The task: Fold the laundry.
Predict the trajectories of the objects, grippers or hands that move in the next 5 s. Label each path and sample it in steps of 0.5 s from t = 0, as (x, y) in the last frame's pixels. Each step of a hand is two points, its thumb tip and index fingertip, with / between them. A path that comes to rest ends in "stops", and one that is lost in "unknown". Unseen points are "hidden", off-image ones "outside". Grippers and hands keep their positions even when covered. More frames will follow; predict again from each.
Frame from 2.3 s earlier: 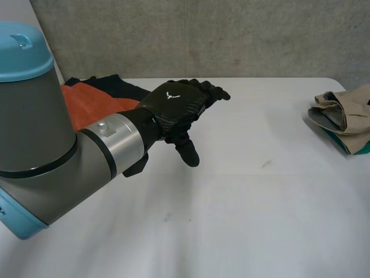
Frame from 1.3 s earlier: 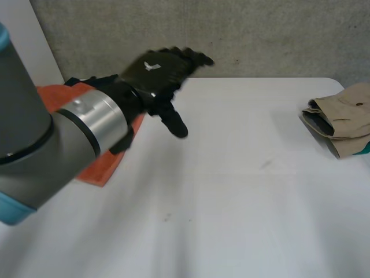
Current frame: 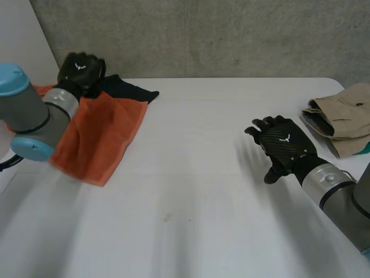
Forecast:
orange towel: (86, 126) (85, 125) (115, 133) (175, 159) (195, 175) (197, 158) (195, 117) (205, 144) (214, 187) (207, 183) (205, 183)
left black-gloved robot hand: (94, 94)/(103, 74) (89, 115)/(97, 96) (140, 145)/(148, 120) (189, 159)/(201, 118) (132, 151)/(149, 115) (125, 127)/(138, 106) (122, 79)/(131, 57) (132, 102)/(141, 78) (136, 133)/(145, 111) (125, 122)/(132, 103) (128, 126)/(134, 108)
right black-gloved robot hand: (269, 180)/(247, 131) (269, 180)/(248, 131) (277, 174)/(259, 125) (290, 174)/(273, 126) (282, 206)/(258, 159) (279, 175)/(262, 145) (289, 122)/(277, 106) (292, 122)/(279, 106) (299, 162)/(283, 142) (304, 220)/(288, 202) (295, 249)/(275, 229)

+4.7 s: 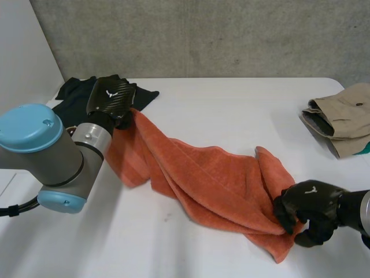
orange towel: (206, 184) (203, 182) (203, 182) (202, 179) (207, 171) (212, 173) (211, 145) (203, 55) (201, 133) (202, 137) (202, 139)
left black-gloved robot hand: (127, 125)/(133, 105) (128, 127)/(134, 109) (129, 130)/(135, 112) (129, 130)/(135, 113) (132, 137)/(139, 119) (138, 148)/(144, 129) (136, 148)/(143, 129) outside (116, 158)/(123, 140) (107, 168)/(110, 151) (109, 174)/(114, 154)
right black-gloved robot hand: (299, 239)/(287, 228) (293, 255)/(266, 229) (281, 251)/(261, 228) (289, 229)/(273, 215) (315, 169)/(299, 151) (303, 174)/(287, 150) (301, 173)/(287, 156) outside (300, 163)/(288, 145) (310, 171)/(299, 155) (311, 174)/(300, 158)

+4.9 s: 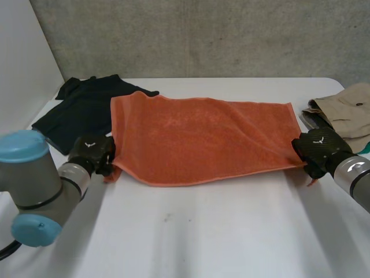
orange towel: (201, 138) (203, 142) (203, 144) (207, 182) (212, 164) (210, 161) (213, 162) (225, 168) (221, 172) (203, 171) (192, 169)
left black-gloved robot hand: (109, 172)/(113, 155) (112, 182)/(119, 151) (102, 177)/(108, 156) (93, 224)/(106, 205) (120, 151)/(128, 133) (127, 147)/(140, 116) (121, 162)/(133, 124) (112, 155)/(124, 112) (116, 150)/(127, 103) (155, 161)/(171, 111) (145, 159)/(158, 105)
right black-gloved robot hand: (312, 173)/(301, 157) (310, 179)/(298, 162) (316, 182)/(303, 165) (351, 217)/(327, 197) (317, 145)/(302, 123) (316, 151)/(304, 115) (317, 172)/(310, 154) (292, 146)/(271, 120) (250, 148)/(221, 112) (253, 187)/(235, 153) (210, 191)/(185, 165)

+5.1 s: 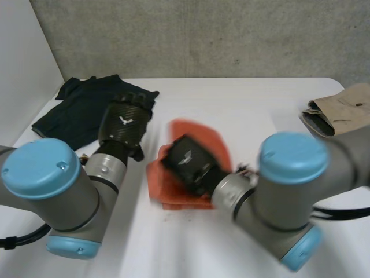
orange towel: (190, 168) (183, 177) (182, 177) (180, 178) (180, 178) (173, 165) (223, 129) (297, 89) (318, 96) (338, 102) (350, 105)
left black-gloved robot hand: (139, 156)/(151, 103) (171, 166)/(183, 110) (165, 184)/(179, 128) (168, 155)/(190, 97) (170, 153)/(197, 94) (172, 155)/(199, 94) (171, 150)/(197, 89) (174, 151)/(202, 88) (182, 157)/(216, 91) (191, 163)/(230, 94) (185, 143)/(221, 72)
right black-gloved robot hand: (194, 190)/(166, 165) (235, 163)/(221, 114) (214, 186)/(194, 140) (218, 199)/(195, 149) (206, 211)/(181, 167) (196, 189)/(177, 162) (245, 137)/(229, 112) (308, 85)/(294, 58) outside outside (343, 86)/(336, 25)

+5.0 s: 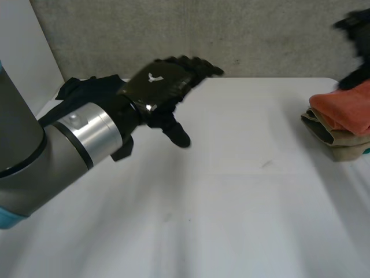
black shorts: (91, 111) (91, 111) (91, 111) (95, 108) (111, 114) (178, 166) (180, 163) (190, 149) (197, 151) (191, 171) (191, 171)
left black-gloved robot hand: (185, 143)/(221, 72) (67, 103)/(91, 71) (69, 151)/(77, 126) (69, 133)/(78, 115) (118, 122)/(130, 100) (206, 165)/(237, 124) (111, 133)/(133, 100) (119, 138)/(133, 108) (142, 142)/(148, 115) (162, 157)/(167, 107) (103, 178)/(108, 131)
right black-gloved robot hand: (343, 86)/(336, 25) (270, 192)/(243, 145) (268, 197)/(242, 151) (269, 198)/(244, 152) (288, 188)/(267, 141) (297, 186)/(279, 138) (278, 204)/(255, 156) (286, 157)/(272, 124) (297, 93)/(284, 76) (265, 107)/(256, 61) (240, 218)/(225, 171)

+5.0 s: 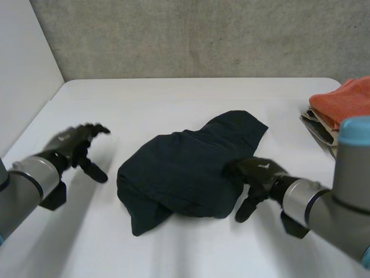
black shorts: (191, 171) (192, 171) (194, 171) (204, 107) (214, 42) (210, 142) (203, 180) (207, 77) (200, 131) (200, 148) (199, 159)
left black-gloved robot hand: (103, 178)/(108, 131) (121, 191)/(126, 152) (139, 203)/(145, 173) (123, 114)/(130, 89) (108, 24)/(114, 5) (138, 180)/(150, 156) (142, 188)/(155, 164) (138, 59)/(146, 33) (150, 167)/(160, 142) (136, 189)/(149, 164) (128, 203)/(142, 178)
right black-gloved robot hand: (240, 218)/(225, 171) (249, 195)/(233, 159) (257, 172)/(240, 147) (279, 93)/(266, 74) (301, 14)/(291, 0) (272, 173)/(253, 152) (286, 175)/(264, 154) (284, 49)/(273, 26) (268, 143)/(254, 120) (273, 175)/(257, 153) (275, 195)/(258, 173)

